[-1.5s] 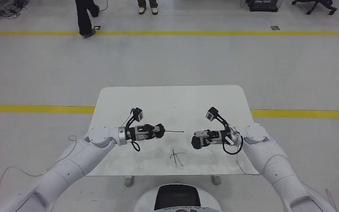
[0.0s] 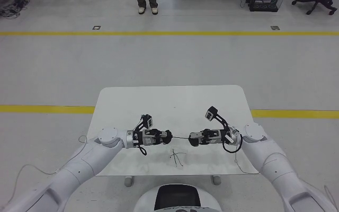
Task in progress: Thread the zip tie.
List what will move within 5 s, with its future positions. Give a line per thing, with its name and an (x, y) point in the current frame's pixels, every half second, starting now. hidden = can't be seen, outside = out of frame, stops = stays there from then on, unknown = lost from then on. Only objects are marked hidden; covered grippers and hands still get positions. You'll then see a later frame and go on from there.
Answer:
black zip tie: (180, 138) (180, 138) (180, 138) (180, 137) (177, 138) (175, 139) stops
robot's right gripper: (193, 137) (193, 137) (193, 137) (193, 137) (190, 137) (188, 138) stops

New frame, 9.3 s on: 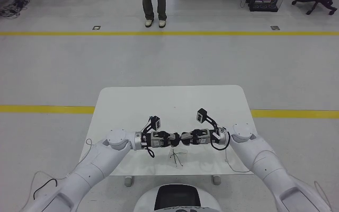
black zip tie: (171, 139) (170, 139) (169, 140) (171, 144) (168, 146) (165, 147) (161, 148) (158, 146) (154, 144) stops
robot's left gripper: (176, 139) (176, 138) (174, 139) (175, 146) (170, 146) (171, 146) (166, 148) (158, 144) stops
robot's right gripper: (184, 137) (184, 136) (191, 134) (191, 134) (191, 134) (191, 134) (191, 134) (191, 134) (191, 134) (191, 134) (182, 138)

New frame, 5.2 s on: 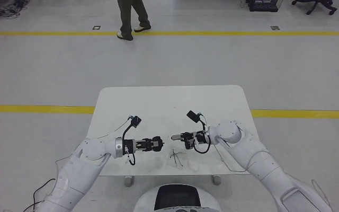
black zip tie: (154, 144) (154, 144) (148, 140) (142, 139) (138, 139) stops
robot's left gripper: (158, 144) (158, 144) (152, 141) (142, 139) stops
robot's right gripper: (180, 140) (180, 142) (179, 144) (179, 146) (179, 148) (177, 150) (176, 150) (176, 153) (176, 153) (176, 155) (177, 156)

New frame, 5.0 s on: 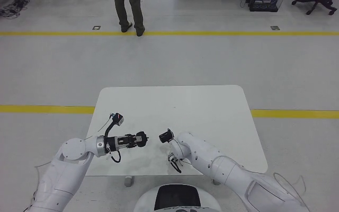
black zip tie: (138, 139) (138, 139) (138, 139) (138, 139) (138, 139) (138, 139) (138, 139) (138, 139) (142, 140) (149, 146) (153, 148)
black zip tie: (177, 158) (177, 158) (177, 158) (179, 158) (180, 158) (181, 158) (182, 156) (184, 155) (184, 155) (188, 160) (187, 162)
robot's left gripper: (142, 139) (142, 139) (142, 139) (142, 139) (142, 139) (142, 139) (142, 139) (142, 139) (145, 139) (152, 146) (159, 148)
robot's right gripper: (177, 156) (177, 157) (177, 156) (178, 156) (184, 157) (183, 156) (185, 154) (187, 152) (186, 152) (189, 156) (189, 159)

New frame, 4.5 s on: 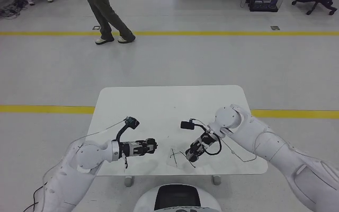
black zip tie: (149, 146) (153, 148) (158, 149) (160, 150) (162, 151) (163, 152) (164, 152) stops
black zip tie: (188, 160) (187, 162) (186, 164) (183, 164) (181, 163) (180, 163) stops
robot's left gripper: (152, 146) (159, 148) (162, 148) (164, 151) (165, 151) (166, 152) (167, 153) stops
robot's right gripper: (189, 156) (189, 159) (187, 160) (184, 160) (183, 160) (182, 160) stops

